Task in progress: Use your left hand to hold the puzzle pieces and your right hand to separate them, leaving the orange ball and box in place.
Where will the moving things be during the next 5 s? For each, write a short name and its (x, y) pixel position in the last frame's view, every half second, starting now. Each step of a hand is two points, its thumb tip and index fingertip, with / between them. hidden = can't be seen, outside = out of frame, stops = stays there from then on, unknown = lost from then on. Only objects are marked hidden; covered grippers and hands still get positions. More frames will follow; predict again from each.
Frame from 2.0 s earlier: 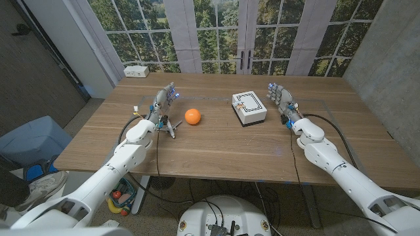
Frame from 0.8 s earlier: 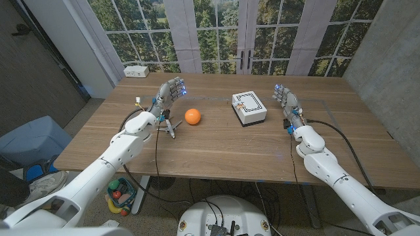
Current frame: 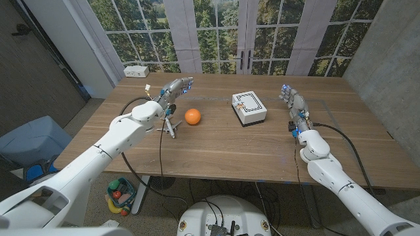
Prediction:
left robot hand: (184, 83)/(192, 78) (192, 83)/(201, 79) (199, 85)/(209, 82) (206, 86)/(216, 87) (212, 89)/(222, 92) (218, 92)/(228, 96) (223, 94)/(231, 98) (227, 95)/(235, 102) (229, 96)/(237, 103) (232, 97)/(238, 103) (233, 98)/(239, 103)
right robot hand: (280, 96)/(284, 86) (283, 96)/(288, 86) (287, 97)/(292, 86) (291, 97)/(296, 87) (295, 99)/(301, 90) (296, 100)/(302, 90) (291, 101)/(297, 92) (287, 102)/(291, 92) (288, 102)/(292, 93) (289, 103)/(294, 94) (291, 104)/(296, 95)

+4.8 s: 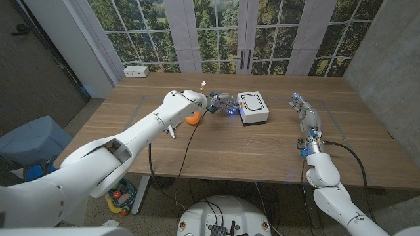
orange puzzle piece: (243, 104) (243, 105) (243, 104) (242, 102) (240, 98) (238, 94) (235, 93) (233, 93) stops
pale gray puzzle piece: (239, 102) (239, 102) (239, 101) (238, 98) (237, 94) (234, 91) (231, 90) (229, 90) stops
left robot hand: (233, 98)/(239, 104) (233, 98)/(239, 103) (232, 99)/(239, 103) (231, 99)/(237, 101) (230, 97)/(235, 98) (229, 95)/(233, 96) (227, 94)/(230, 95) (225, 94)/(228, 95) stops
right robot hand: (290, 104)/(295, 94) (292, 104)/(296, 95) (294, 105)/(298, 96) (294, 104)/(298, 96) (292, 103)/(296, 94) (287, 101)/(290, 92) (275, 99)/(279, 90) (264, 99)/(269, 88) (255, 101)/(259, 86) (247, 101)/(250, 86) (241, 101)/(243, 87)

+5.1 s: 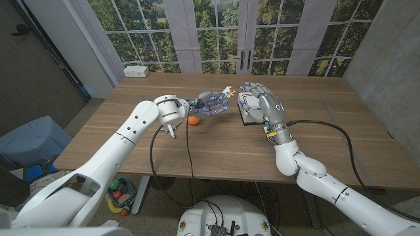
orange puzzle piece: (230, 94) (231, 95) (232, 96) (232, 98) (232, 98) (233, 98) (234, 97) (234, 97) (236, 97) (238, 94) (240, 93)
pale gray puzzle piece: (226, 90) (227, 92) (228, 93) (229, 94) (229, 94) (230, 94) (230, 93) (228, 92) (225, 91) (221, 90) (215, 90)
left robot hand: (222, 94)/(225, 96) (223, 95)/(226, 97) (224, 95)/(226, 97) (224, 96)/(226, 98) (224, 96)/(226, 98) (224, 96)/(227, 98) (225, 96)/(228, 98) (223, 95)/(226, 96) (220, 92)/(222, 94) (216, 91)/(218, 93) (210, 90)/(213, 92)
right robot hand: (240, 102)/(241, 87) (238, 102)/(238, 88) (236, 102)/(234, 90) (234, 102)/(230, 91) (234, 100)/(231, 91) (234, 99)/(232, 96) (235, 99)/(234, 96) (235, 99)/(234, 96) (237, 98)/(236, 95) (239, 96)/(238, 93) (241, 94)/(240, 91)

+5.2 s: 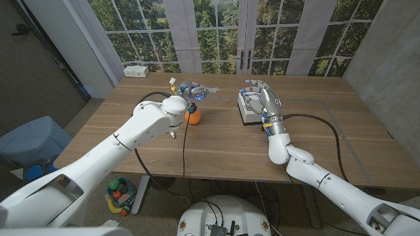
orange puzzle piece: (241, 92) (243, 92) (245, 94) (247, 96) (249, 98) (251, 99) stops
pale gray puzzle piece: (213, 90) (205, 89) (198, 90) (192, 91) (185, 92) (180, 94) (177, 98) (175, 107) stops
left robot hand: (208, 90)/(211, 92) (200, 89)/(202, 91) (194, 89)/(195, 91) (187, 89)/(189, 91) (181, 90)/(183, 91) (177, 90)/(178, 92) (175, 94)/(175, 96) (177, 92)/(172, 92) (179, 90)/(171, 80) (181, 85)/(171, 74) (182, 79)/(171, 69)
right robot hand: (242, 94)/(241, 90) (244, 94)/(243, 90) (247, 95)/(245, 92) (249, 97)/(247, 93) (251, 98)/(249, 95) (253, 99)/(251, 96) (255, 100)/(253, 97) (255, 101)/(255, 95) (251, 99)/(257, 88) (252, 94)/(258, 85) (256, 90)/(261, 84)

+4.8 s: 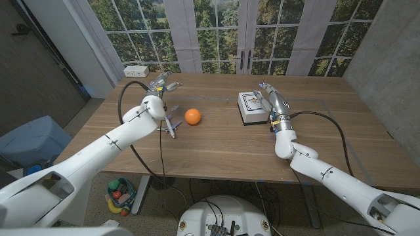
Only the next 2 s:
left robot hand: (182, 84)/(171, 72) (181, 73)/(172, 65) (177, 66)/(171, 62) (174, 69)/(173, 64) (172, 70)/(175, 65)
right robot hand: (254, 91)/(260, 84) (260, 88)/(262, 83) (265, 87)/(265, 83) (269, 92)/(270, 83) (272, 95)/(274, 83)

